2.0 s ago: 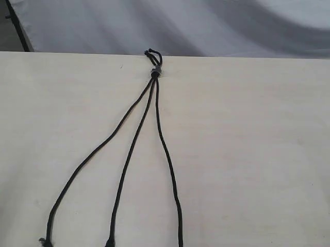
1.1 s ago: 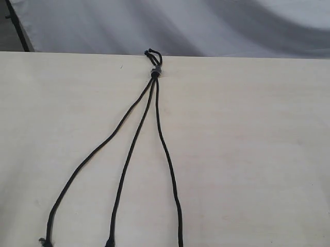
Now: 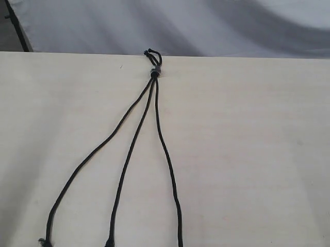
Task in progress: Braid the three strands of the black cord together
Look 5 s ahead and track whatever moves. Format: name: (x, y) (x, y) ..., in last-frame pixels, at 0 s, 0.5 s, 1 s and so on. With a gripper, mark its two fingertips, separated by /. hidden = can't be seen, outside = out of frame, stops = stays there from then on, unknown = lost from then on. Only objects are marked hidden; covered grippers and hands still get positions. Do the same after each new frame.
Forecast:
black three-strand cord: (132, 150) (132, 150) (133, 150) (143, 143) (154, 136) (160, 134) (161, 137) (161, 137) (157, 136) (146, 132) (140, 130)
robot's left gripper: outside outside outside outside outside outside (102, 106)/(131, 117) (169, 175)/(195, 193) (176, 197)/(179, 199) (95, 116)/(96, 116) (71, 157)/(72, 157)
robot's right gripper: outside (119, 187)/(126, 182) (107, 217)/(128, 202) (161, 116)/(162, 115) (271, 105)/(272, 105) (258, 147)/(264, 146) (249, 104)/(281, 97) (264, 73)/(299, 70) (263, 72)/(298, 68) (262, 72)/(298, 68) (256, 73)/(290, 70)

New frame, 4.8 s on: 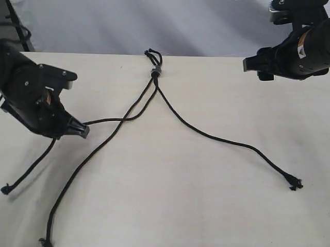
black three-strand cord: (137, 129) (143, 131) (150, 133) (152, 138) (148, 143) (147, 142) (149, 134) (149, 132) (148, 140) (131, 141) (144, 129)
robot's left gripper: (61, 137)/(61, 137) (137, 192)/(138, 193) (67, 136)/(68, 136) (59, 156)/(60, 156) (57, 165)/(59, 165) (41, 171)/(68, 176) stops
robot's right gripper: (258, 72)/(292, 68) (256, 73)/(290, 69) (256, 73)/(290, 69) (251, 74)/(285, 71) (178, 130)/(207, 115) (146, 216)/(171, 191) (160, 186)/(161, 185) (234, 128)/(235, 127) (210, 178)/(211, 177) (140, 159)/(141, 158) (245, 92)/(246, 92)

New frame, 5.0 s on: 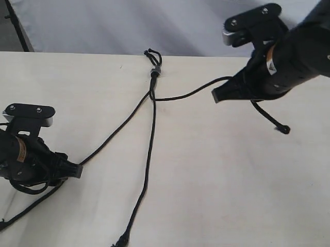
black three-strand cord: (144, 129) (144, 137) (154, 139) (154, 139) (149, 131) (144, 126) (150, 133) (166, 139) (157, 134) (154, 135) (149, 139)
robot's left gripper: (42, 170)/(69, 175) (45, 154)/(72, 158) (120, 163)/(146, 178) (158, 183)/(191, 207) (163, 197)/(164, 199) (68, 125)/(69, 126) (97, 181)/(98, 182) (155, 187)/(157, 188) (76, 148)/(78, 149) (74, 156)/(76, 157) (68, 180)/(79, 184)
robot's right gripper: (245, 92)/(246, 92) (252, 147)/(253, 147) (249, 155)/(282, 149) (256, 89)/(294, 84) (252, 86)/(290, 80) (250, 84)/(287, 78) (246, 81)/(283, 76) (245, 80)/(281, 75) (245, 80)/(281, 75) (240, 85)/(276, 80) (170, 144)/(200, 129)

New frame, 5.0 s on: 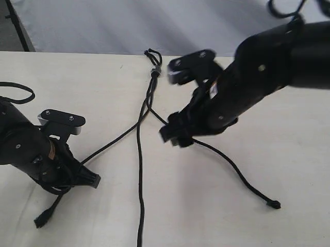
black three-strand cord: (149, 139) (149, 139) (158, 132) (159, 136) (143, 143) (149, 135) (155, 137) stops
robot's left gripper: (68, 180)/(79, 184) (63, 178)/(84, 186) (63, 178)/(84, 185) (63, 178)/(84, 185) (63, 178)/(84, 185) (63, 178)/(84, 186) (63, 178)/(84, 186) (65, 177)/(86, 184) (64, 164)/(86, 172) (145, 148)/(166, 162) (158, 197)/(175, 214)
robot's right gripper: (170, 144)/(200, 129) (127, 225)/(152, 198) (222, 129)/(223, 129) (228, 171)/(229, 170) (151, 202)/(151, 201) (206, 135)/(207, 134) (233, 151)/(234, 150) (223, 158)/(235, 152) (225, 101)/(250, 89) (245, 73)/(274, 60) (246, 70)/(275, 58)

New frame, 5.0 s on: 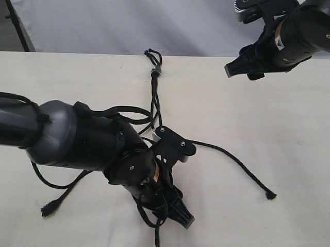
black three-strand cord: (156, 138) (148, 136) (151, 140) (152, 144) (139, 145) (138, 147) (138, 148) (138, 148) (138, 148) (138, 148) (142, 143)
robot's left gripper: (158, 197)/(175, 214) (139, 154)/(139, 155) (129, 189)/(130, 190) (108, 147)/(109, 148) (90, 146)/(91, 147) (88, 157)/(93, 160) (72, 164)/(93, 179) (40, 161)/(65, 168) stops
robot's right gripper: (246, 70)/(275, 58) (241, 71)/(270, 60) (232, 66)/(260, 55) (231, 66)/(260, 54) (231, 66)/(259, 55) (228, 68)/(257, 60) (180, 109)/(208, 98) (120, 173)/(147, 156) (118, 191)/(146, 174) (103, 217)/(129, 196) (130, 195)/(131, 194)

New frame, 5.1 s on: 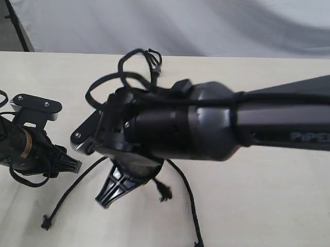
black three-strand cord: (143, 142) (152, 145) (145, 146) (145, 147) (148, 147) (151, 149) (151, 151) (150, 151) (148, 151) (145, 145) (156, 149)
robot's left gripper: (41, 159)/(66, 167) (41, 159)/(66, 167) (42, 159)/(66, 167) (42, 159)/(66, 167) (43, 159)/(67, 166) (57, 161)/(81, 168) (140, 183)/(162, 202) (156, 210)/(177, 230) (158, 214)/(159, 216) (122, 159)/(122, 160) (148, 201)/(149, 202)
robot's right gripper: (142, 171)/(143, 170) (195, 162)/(196, 162) (134, 198)/(135, 197) (195, 169)/(196, 169) (201, 170)/(201, 169) (195, 178)/(221, 165) (251, 76)/(291, 65) (272, 70)/(313, 65) (270, 69)/(311, 65) (270, 70)/(311, 64) (263, 67)/(303, 62)

